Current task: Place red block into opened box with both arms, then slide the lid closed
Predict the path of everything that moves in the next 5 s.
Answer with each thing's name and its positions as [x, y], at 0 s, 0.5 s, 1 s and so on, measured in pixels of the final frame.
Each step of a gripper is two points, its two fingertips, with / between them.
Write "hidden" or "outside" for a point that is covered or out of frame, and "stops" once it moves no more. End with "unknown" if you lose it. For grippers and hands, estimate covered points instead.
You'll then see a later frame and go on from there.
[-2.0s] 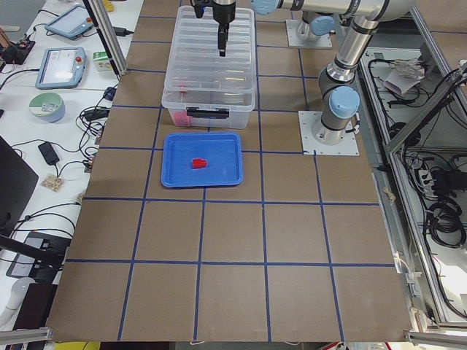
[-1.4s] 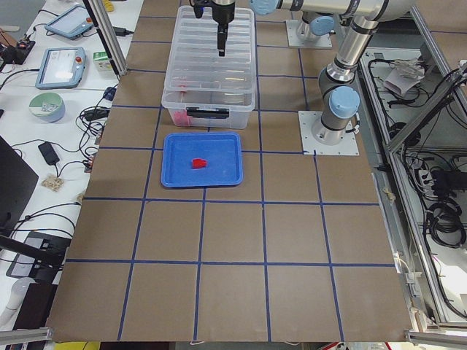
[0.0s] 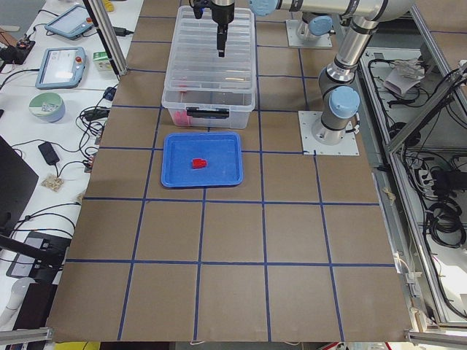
red block: [199, 163] [199, 163] [199, 163] [199, 163] [199, 163] [199, 163] [199, 163] [198, 163] [197, 163] [195, 163] [194, 145]
clear ribbed plastic lid: [212, 47] [212, 47] [212, 45] [214, 35] [214, 30] stops
black robot gripper: [221, 57]/[221, 52] [221, 56]/[221, 52] [221, 56]/[221, 52] [221, 56]/[221, 52] [221, 58]/[221, 53] [214, 85]/[214, 80] [205, 127]/[205, 121] [199, 152]/[199, 146] [196, 157]/[196, 152] [194, 163]/[194, 157] [193, 149]/[193, 143]

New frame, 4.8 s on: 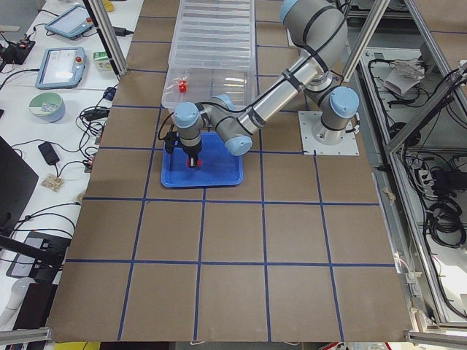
red block: [194, 163] [195, 124] [197, 89] [211, 90] [215, 94] [216, 98] hidden hidden hidden hidden hidden
black robot gripper: [193, 166]/[193, 160] [194, 128]/[194, 123] [196, 94]/[196, 89] [210, 95]/[210, 90] [215, 98]/[215, 93] [216, 102]/[216, 97] [214, 104]/[214, 99] [210, 100]/[210, 94] [212, 80]/[212, 73] [214, 60]/[214, 53] [216, 51]/[215, 44]

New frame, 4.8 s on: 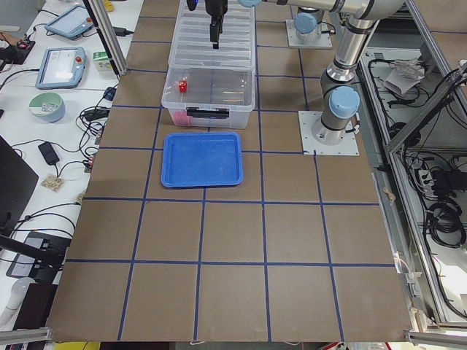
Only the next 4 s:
clear ribbed plastic lid: [215, 29] [214, 36] [213, 44] [212, 49] [212, 54] stops
black robot gripper: [215, 49]/[215, 42] [217, 54]/[216, 47] [218, 59]/[218, 53] [219, 59]/[219, 53] [220, 59]/[220, 53] [220, 59]/[220, 53] [219, 58]/[219, 52] stops

